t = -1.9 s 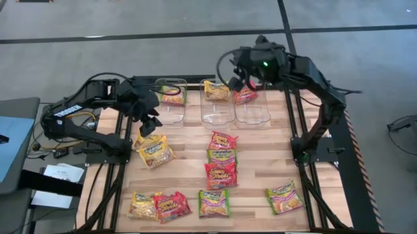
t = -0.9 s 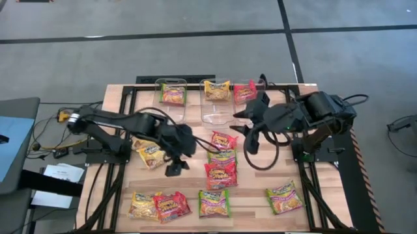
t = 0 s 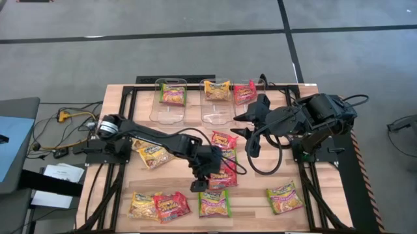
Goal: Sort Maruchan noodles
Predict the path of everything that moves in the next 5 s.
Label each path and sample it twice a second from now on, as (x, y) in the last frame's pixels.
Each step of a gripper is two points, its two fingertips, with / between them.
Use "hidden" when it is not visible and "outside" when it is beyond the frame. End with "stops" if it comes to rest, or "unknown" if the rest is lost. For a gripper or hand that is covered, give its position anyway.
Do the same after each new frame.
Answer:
green and pink noodle packet: (214, 203) (214, 203) (214, 203) (216, 208) (217, 210) (211, 204) (204, 193) (199, 181) (198, 161) (200, 139) (201, 125)
robot's left gripper: (210, 179)/(209, 188) (212, 187)/(210, 196) (213, 192)/(211, 202) (210, 196)/(209, 206) (209, 203)/(208, 204) (205, 197)/(205, 197) (201, 188)/(201, 188) (196, 176)/(196, 176) (193, 157)/(193, 157) (193, 135)/(193, 135) (192, 121)/(192, 121)
robot's right gripper: (231, 130)/(234, 119) (230, 130)/(234, 119) (230, 130)/(234, 120) (229, 130)/(233, 120) (229, 130)/(233, 119) (229, 130)/(233, 119) (228, 121)/(233, 111) (231, 100)/(238, 92) (232, 91)/(238, 83) (231, 96)/(232, 87) (216, 101)/(216, 92)

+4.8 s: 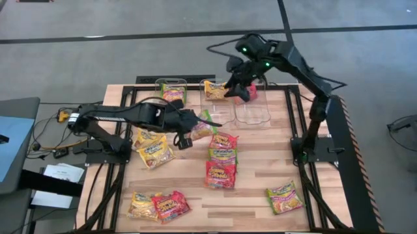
robot's left gripper: (192, 124)/(192, 124) (192, 120)/(192, 120) (193, 119)/(193, 119) (196, 116)/(196, 116) (196, 115)/(196, 116) (193, 114)/(195, 119) (193, 110)/(195, 117) (186, 117)/(187, 123) (185, 120)/(185, 127) stops
robot's right gripper: (223, 98)/(223, 89) (210, 106)/(209, 98) (205, 110)/(203, 102) (204, 118)/(202, 110) (204, 118)/(203, 116) (204, 118)/(204, 117) (210, 121)/(210, 120) (207, 124)/(207, 124) (206, 126)/(206, 125) stops

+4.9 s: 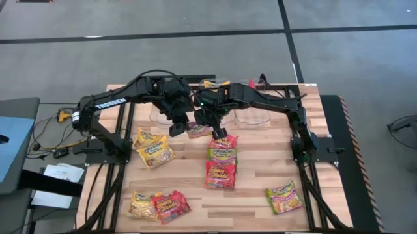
green and pink noodle packet: (199, 128) (199, 128) (201, 129) (205, 127) (206, 124) (206, 121) (207, 118) (217, 104) (227, 89) (237, 75) (236, 84)
robot's left gripper: (185, 121)/(186, 129) (177, 122)/(177, 130) (175, 123)/(175, 131) (166, 123)/(167, 131) (163, 119)/(163, 127) (162, 120)/(163, 129) (177, 130)/(176, 138) (197, 136)/(193, 143) (195, 140)/(190, 146) (175, 131)/(177, 139) (168, 132)/(169, 140)
robot's right gripper: (204, 126)/(203, 125) (206, 126)/(206, 126) (208, 126)/(208, 125) (215, 125)/(215, 124) (216, 121)/(216, 121) (214, 119)/(214, 118) (216, 115)/(216, 114) (216, 107)/(216, 106) (215, 102)/(215, 102) (242, 80)/(242, 79) (245, 82)/(246, 81)

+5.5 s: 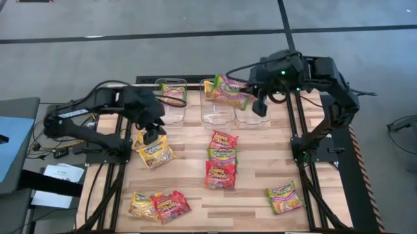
green and pink noodle packet: (231, 92) (212, 118) (202, 129) (196, 134) (193, 134) (190, 134) (187, 128) (184, 120) (176, 101) (172, 94) (175, 96)
robot's left gripper: (165, 125)/(166, 133) (172, 128)/(172, 136) (176, 130)/(174, 137) (179, 129)/(176, 138) (180, 127)/(177, 135) (183, 128)/(181, 135) (182, 130)/(181, 133) (178, 125)/(178, 128) (170, 96)/(170, 99) (168, 91)/(168, 92) (172, 92)/(173, 93)
robot's right gripper: (240, 90)/(240, 90) (220, 115)/(220, 114) (205, 128)/(204, 127) (202, 128)/(202, 127) (197, 127)/(197, 126) (195, 130)/(195, 129) (194, 129)/(194, 125) (198, 124)/(198, 114) (209, 106)/(209, 96) (217, 90)/(219, 81) (219, 88)/(220, 79)

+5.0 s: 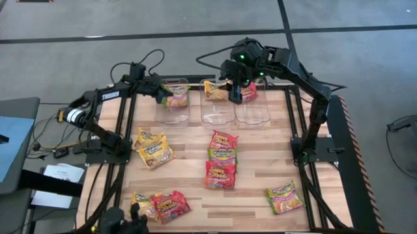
robot's left gripper: (172, 92)/(173, 93) (169, 90)/(171, 92) (169, 93)/(172, 96) (167, 87)/(170, 90) (159, 77)/(162, 80) (162, 86)/(163, 91) (169, 104)/(167, 109) (170, 117)/(166, 121) (170, 122)/(166, 126) stops
robot's right gripper: (219, 88)/(220, 79) (221, 86)/(222, 77) (222, 85)/(223, 76) (222, 85)/(223, 76) (223, 86)/(224, 77) (228, 107)/(229, 99) (233, 141)/(234, 133) (230, 165)/(230, 157) (223, 169)/(223, 161) (223, 172)/(224, 163) (222, 174)/(224, 165)

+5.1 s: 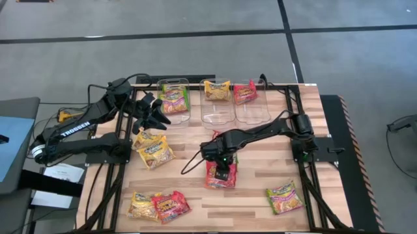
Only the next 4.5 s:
red noodle packet: (220, 175) (221, 174) (219, 161) (222, 132) (235, 104) (250, 95) (250, 95) (248, 97) stops
robot's left gripper: (170, 122)/(166, 127) (170, 122)/(166, 127) (170, 123)/(166, 127) (171, 122)/(167, 127) (172, 119)/(169, 124) (173, 113)/(172, 118) (174, 108)/(173, 113) (174, 107)/(174, 112) (174, 107)/(174, 112) (171, 103)/(172, 108)
robot's right gripper: (222, 173)/(224, 166) (223, 173)/(224, 172) (220, 159)/(220, 159) (224, 124)/(224, 124) (239, 97)/(239, 97) (255, 89)/(255, 89) (250, 93)/(250, 93) (250, 96)/(250, 95) (250, 97)/(250, 94) (248, 90)/(250, 83)

